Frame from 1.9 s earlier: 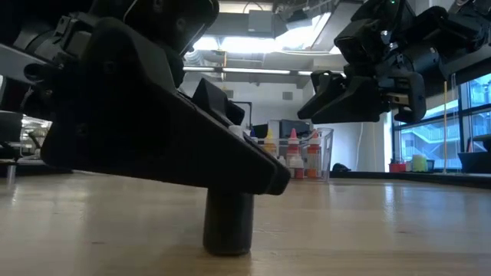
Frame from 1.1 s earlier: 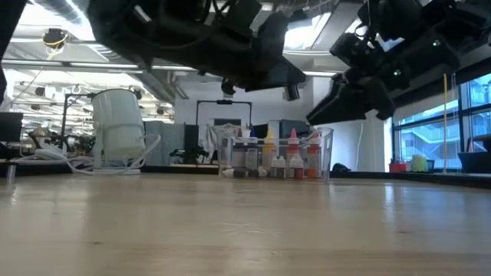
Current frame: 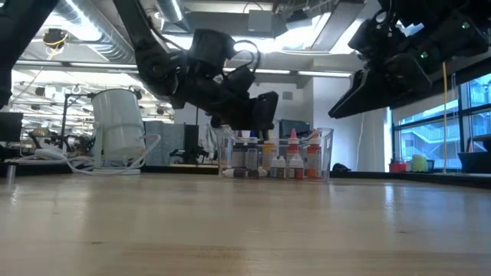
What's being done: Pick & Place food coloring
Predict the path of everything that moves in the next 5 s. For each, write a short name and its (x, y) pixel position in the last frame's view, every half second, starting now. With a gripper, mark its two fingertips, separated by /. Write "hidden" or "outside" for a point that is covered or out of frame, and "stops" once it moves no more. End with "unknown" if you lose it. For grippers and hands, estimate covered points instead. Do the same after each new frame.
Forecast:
small dark food coloring bottle: (262, 126) (262, 126) (260, 125) (261, 126) (260, 129) (261, 134) (261, 138) stops
robot's left gripper: (269, 127)/(272, 127) (269, 127)/(273, 126) (297, 110)/(300, 109) (294, 133)/(297, 132) (281, 136)/(284, 136) (271, 142)/(274, 142) (271, 142)/(275, 141) (270, 144)/(274, 143) stops
robot's right gripper: (334, 117)/(330, 115) (341, 125)/(336, 123) (335, 122)/(331, 120) (337, 125)/(332, 122) (339, 127)/(334, 124) (342, 131)/(337, 128) stops

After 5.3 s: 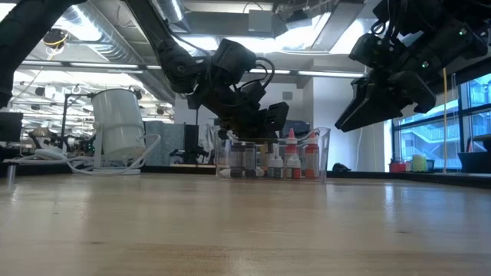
small dark food coloring bottle: (262, 140) (259, 171) stops
robot's left gripper: (271, 146)/(275, 146) (270, 147)/(276, 146) (271, 143)/(278, 142) (238, 80)/(239, 75) (175, 87)/(174, 80) (166, 91)/(164, 85) (159, 88)/(158, 83) (146, 81)/(145, 75) (138, 83)/(139, 78) stops
robot's right gripper: (342, 130)/(337, 128) (342, 130)/(337, 128) (342, 130)/(337, 127) (362, 84)/(354, 89) (366, 100)/(360, 107) (366, 95)/(361, 103) (371, 85)/(367, 93) (375, 77)/(374, 83) (378, 82)/(376, 88) stops

